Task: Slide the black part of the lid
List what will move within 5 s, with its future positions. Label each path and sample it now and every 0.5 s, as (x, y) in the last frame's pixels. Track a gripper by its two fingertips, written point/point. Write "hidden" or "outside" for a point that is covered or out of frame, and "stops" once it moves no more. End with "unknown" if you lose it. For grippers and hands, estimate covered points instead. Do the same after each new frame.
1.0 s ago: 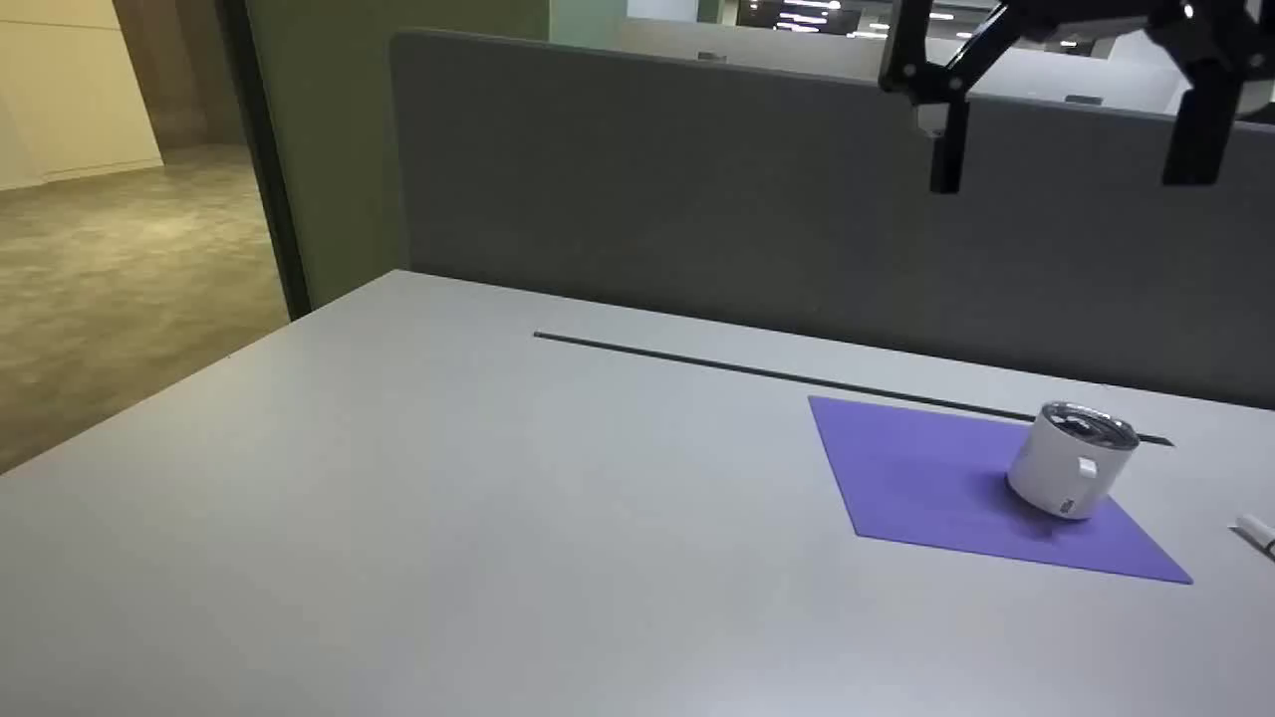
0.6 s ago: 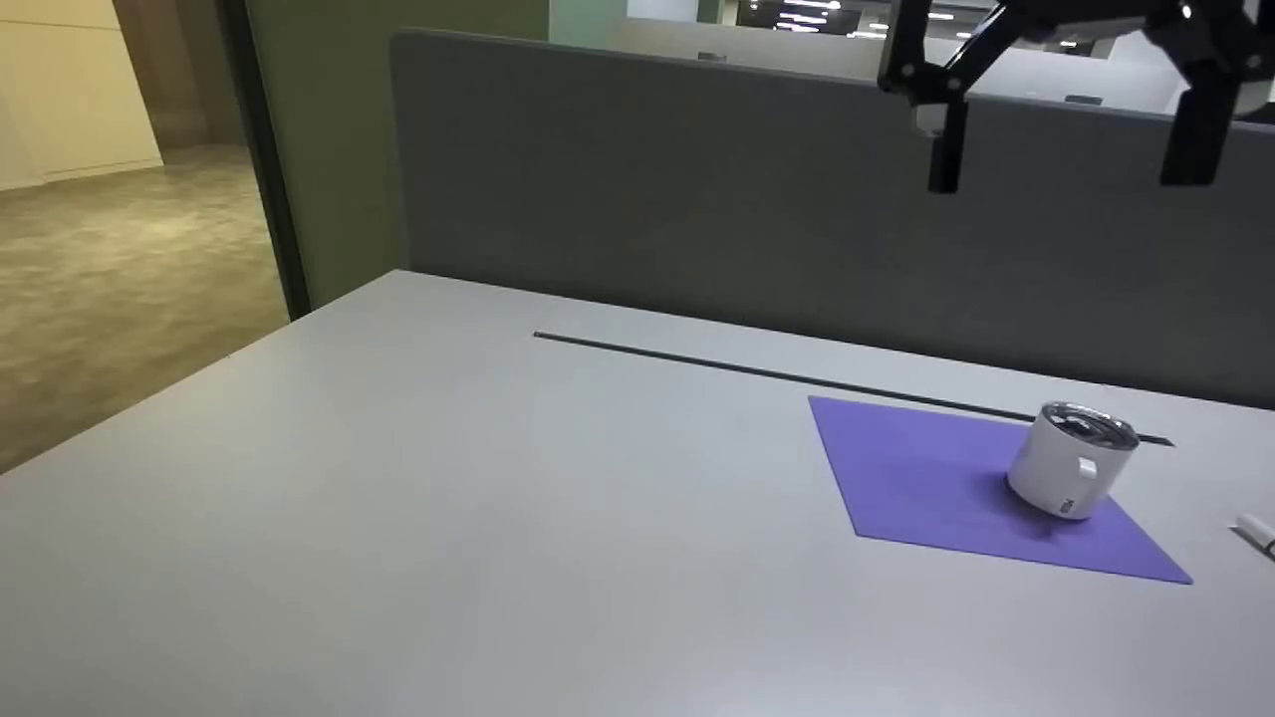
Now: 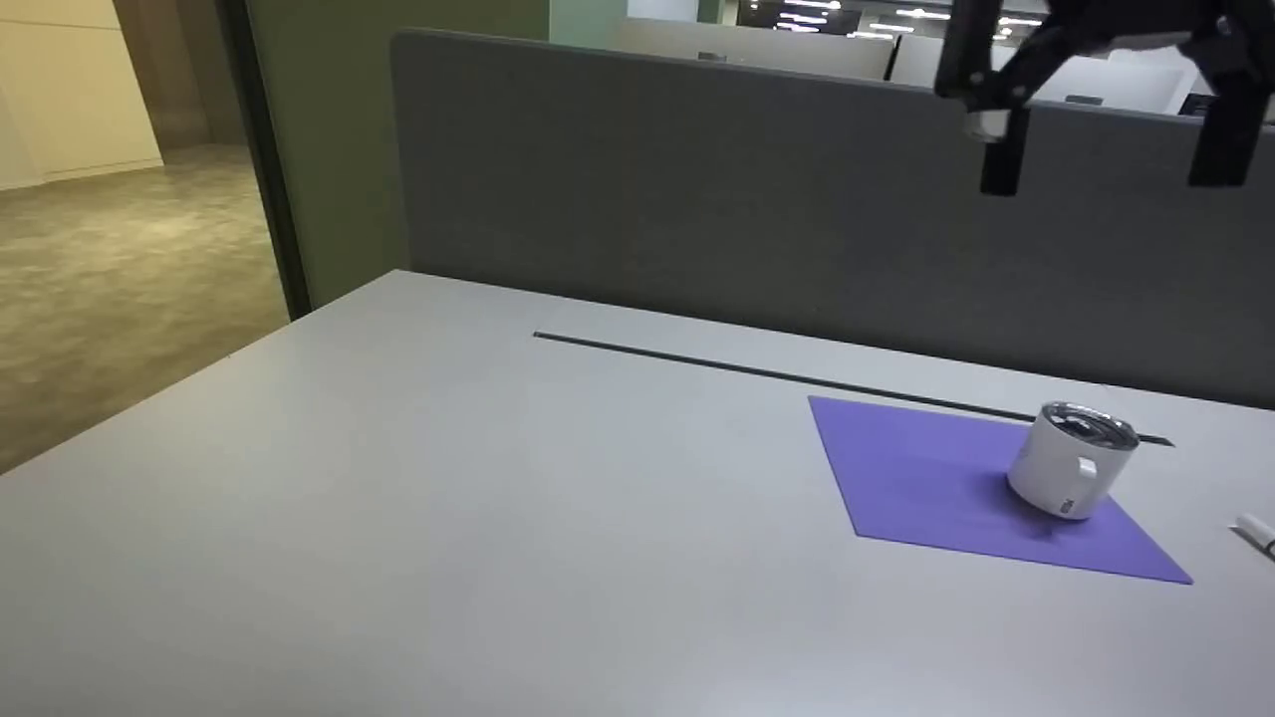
black robot gripper: (998, 193)/(1217, 183) (1212, 153)/(1265, 163) (1248, 148)/(1273, 162) (1249, 149)/(1273, 163) (1197, 157)/(1273, 167) (1130, 268)/(1187, 264) (1103, 323)/(1138, 321) (1079, 375)/(1091, 375) (1086, 382)/(1096, 384) (1076, 395)/(1088, 397) (1076, 414)/(1086, 416)

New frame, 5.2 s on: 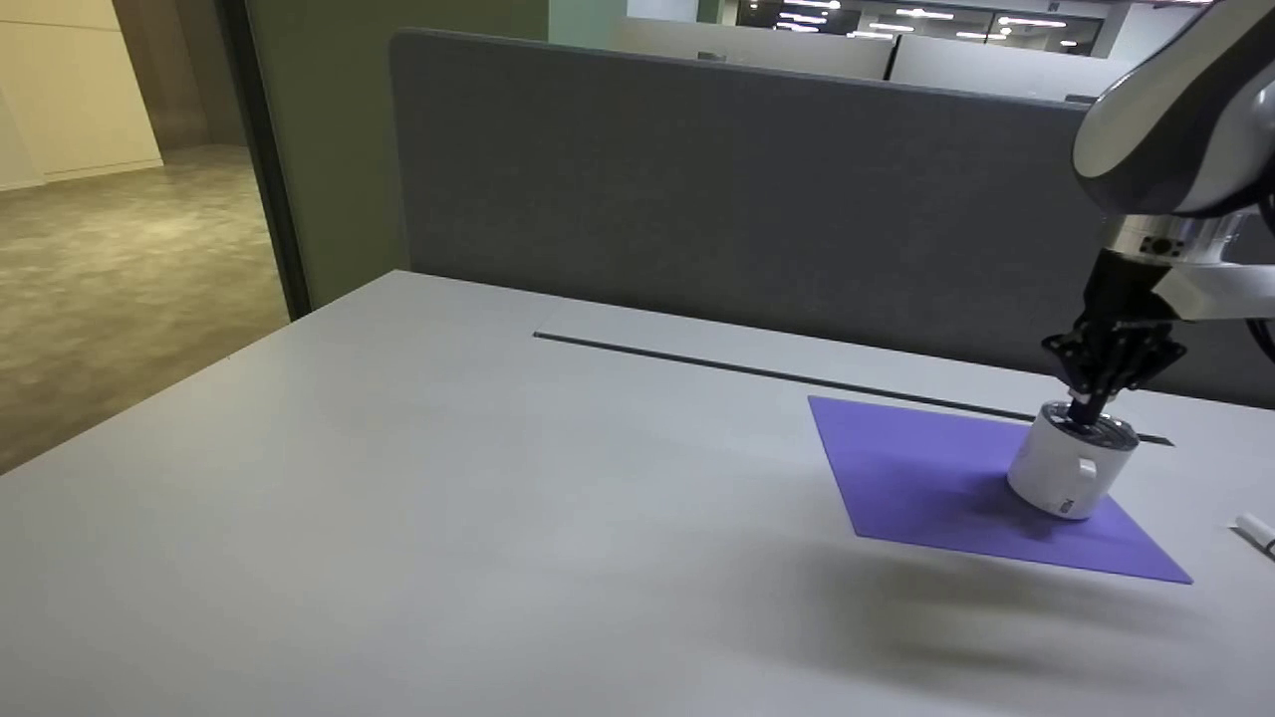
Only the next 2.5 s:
black robot gripper: (1076, 422)/(1086, 424) (1072, 428)/(1082, 430) (1077, 428)/(1087, 430) (1084, 430)/(1094, 432) (1082, 421)/(1092, 423) (1127, 359)/(1162, 363)

